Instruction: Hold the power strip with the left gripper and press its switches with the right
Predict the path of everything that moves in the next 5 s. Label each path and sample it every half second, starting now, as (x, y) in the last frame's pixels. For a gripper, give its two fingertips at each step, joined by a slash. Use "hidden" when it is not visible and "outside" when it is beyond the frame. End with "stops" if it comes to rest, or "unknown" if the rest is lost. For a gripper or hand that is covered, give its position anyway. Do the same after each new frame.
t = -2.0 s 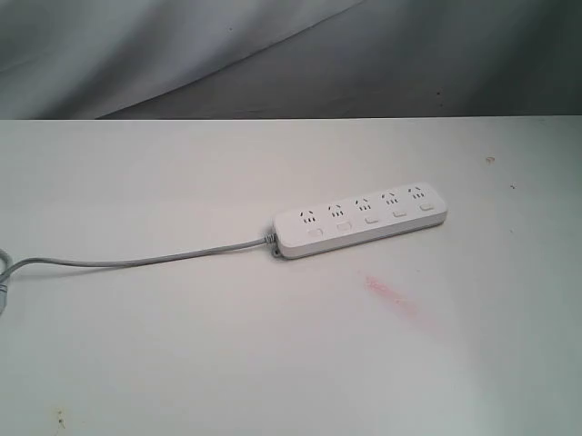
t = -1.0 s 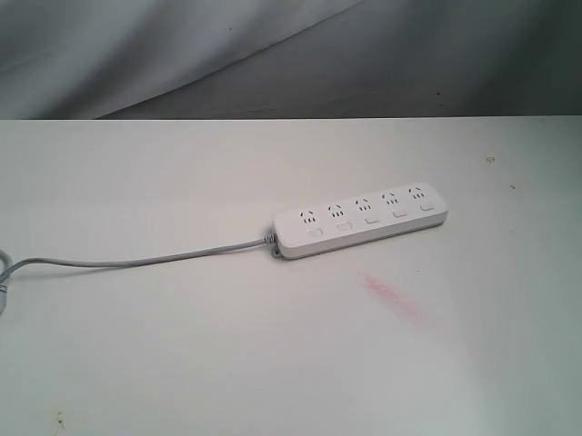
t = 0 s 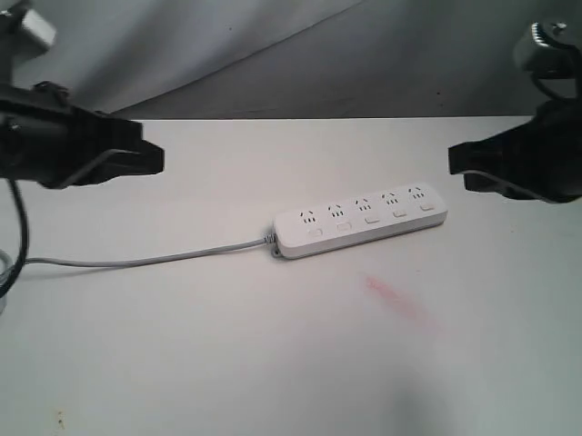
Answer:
robot's left gripper: (204, 175)/(204, 175) (333, 213)/(333, 213) (339, 238)/(339, 238) (343, 244)/(343, 244) stops
robot's right gripper: (476, 177)/(476, 177) (418, 182)/(418, 182) (420, 197)/(420, 197) (420, 210)/(420, 210) (431, 204)/(431, 204) (427, 208)/(427, 208) (426, 209)/(426, 209) (421, 218)/(421, 218) (399, 200)/(399, 200) (401, 210)/(401, 210) (398, 214)/(398, 214)

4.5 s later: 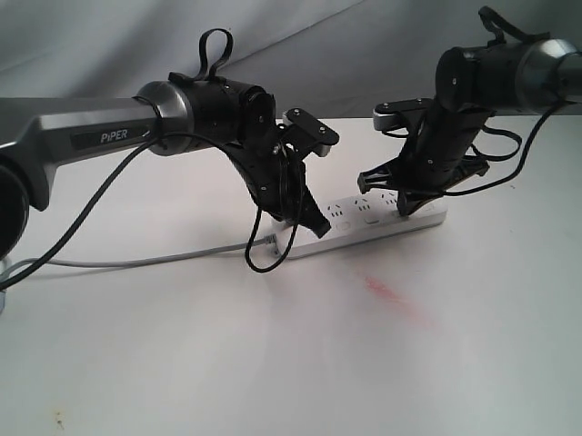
robot's left gripper: (343, 243)/(343, 243) (342, 243)/(342, 243) (342, 243)/(342, 243) (342, 243)/(342, 243) (342, 243)/(342, 243) (342, 243)/(342, 243) (342, 243)/(342, 243) (342, 244)/(342, 244) (357, 234)/(357, 234) (355, 158)/(355, 158) (222, 110)/(222, 110)
robot's right gripper: (401, 210)/(401, 210) (398, 215)/(398, 215) (398, 211)/(398, 211) (369, 207)/(369, 207) (368, 216)/(368, 216) (369, 220)/(369, 220) (373, 227)/(373, 227) (379, 211)/(379, 211) (380, 203)/(380, 203) (426, 159)/(426, 159) (578, 161)/(578, 161)

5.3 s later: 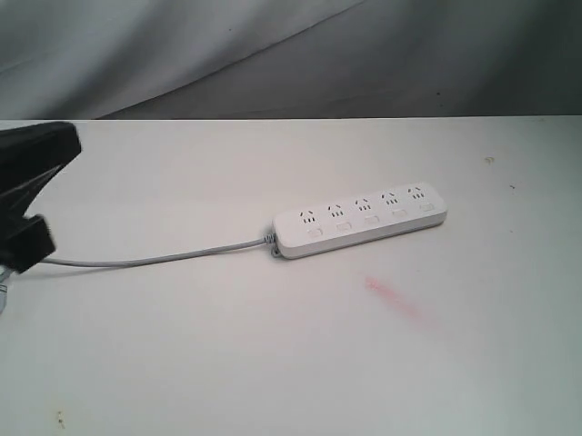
robot's left gripper: (126, 150)/(126, 150) (18, 277)/(18, 277) (16, 283)/(16, 283) (2, 278)/(2, 278) outside outside outside outside stops

